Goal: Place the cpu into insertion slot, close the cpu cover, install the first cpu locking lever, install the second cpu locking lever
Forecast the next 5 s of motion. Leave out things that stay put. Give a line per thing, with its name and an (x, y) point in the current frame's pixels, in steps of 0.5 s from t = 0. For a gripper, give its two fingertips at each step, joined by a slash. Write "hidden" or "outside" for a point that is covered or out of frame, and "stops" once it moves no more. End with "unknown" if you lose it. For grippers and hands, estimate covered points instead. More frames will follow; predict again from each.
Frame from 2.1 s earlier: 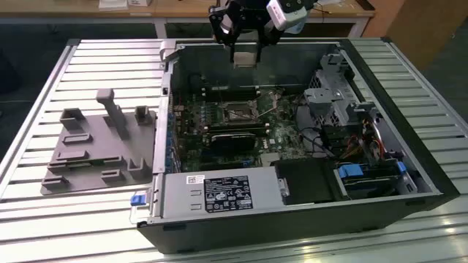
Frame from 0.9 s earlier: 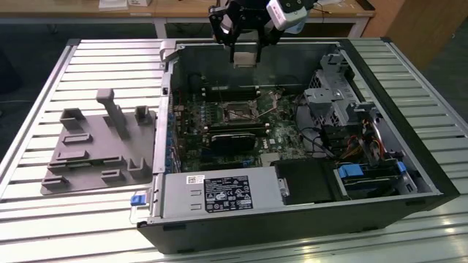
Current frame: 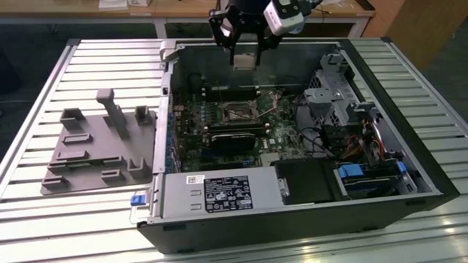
silver CPU chip: (244, 62) (244, 64) (245, 66) (245, 68) (245, 69) (245, 71) (245, 72) (245, 73) stops
gripper: (255, 68)/(234, 68) (255, 71)/(234, 69) (256, 73)/(235, 70) (256, 75)/(236, 71) (256, 77)/(236, 72) (256, 79)/(237, 73) (256, 81)/(238, 74) (256, 82)/(239, 74) stops

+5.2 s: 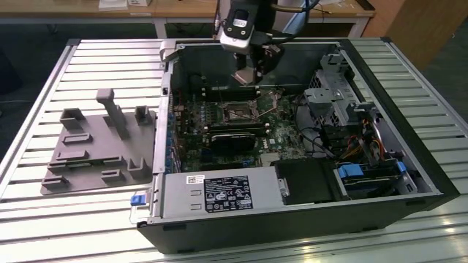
silver CPU chip: (246, 76) (246, 77) (246, 78) (246, 79) (246, 80) (246, 82) (246, 84) (246, 87) (246, 89) (245, 92) (245, 95)
gripper: (256, 86)/(243, 75) (256, 88)/(244, 76) (256, 89)/(245, 77) (255, 91)/(246, 78) (255, 92)/(247, 79) (254, 94)/(248, 80) (253, 97)/(249, 83) (252, 99)/(249, 86) (252, 102)/(248, 88) (251, 105)/(247, 91) (250, 108)/(246, 94)

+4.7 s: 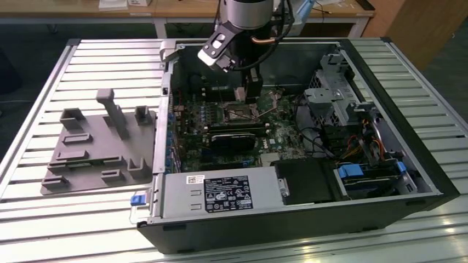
silver CPU chip: (245, 94) (244, 97) (244, 100) (244, 103) (243, 103) (243, 103) (243, 104) stops
gripper: (250, 106)/(247, 92) (249, 109)/(246, 95) (249, 112)/(246, 98) (249, 114)/(246, 101) (249, 115)/(245, 102) (248, 115)/(245, 102) (248, 114)/(245, 102) (247, 115)/(244, 102) stops

